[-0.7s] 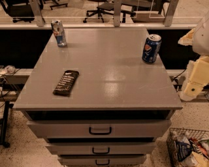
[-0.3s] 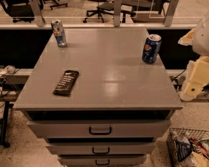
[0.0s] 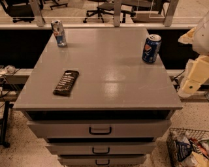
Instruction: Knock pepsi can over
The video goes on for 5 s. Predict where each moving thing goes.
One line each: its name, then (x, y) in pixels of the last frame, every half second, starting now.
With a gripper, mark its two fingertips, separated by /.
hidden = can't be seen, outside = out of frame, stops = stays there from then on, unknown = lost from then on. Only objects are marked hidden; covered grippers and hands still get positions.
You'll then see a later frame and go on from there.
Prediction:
blue Pepsi can: (152, 49) (152, 49) (152, 49) (152, 49) (152, 49) (152, 49) (150, 48) (144, 48) (131, 51) (120, 54) (120, 54)
robot gripper: (181, 94)/(179, 40) (177, 83)/(181, 33) (172, 76)/(181, 31) (167, 70)/(180, 31) (161, 65)/(178, 31) (153, 65)/(168, 35) (144, 66)/(158, 39) (135, 67)/(147, 41) (126, 67)/(136, 39) (122, 67)/(131, 38) (127, 67)/(136, 36)

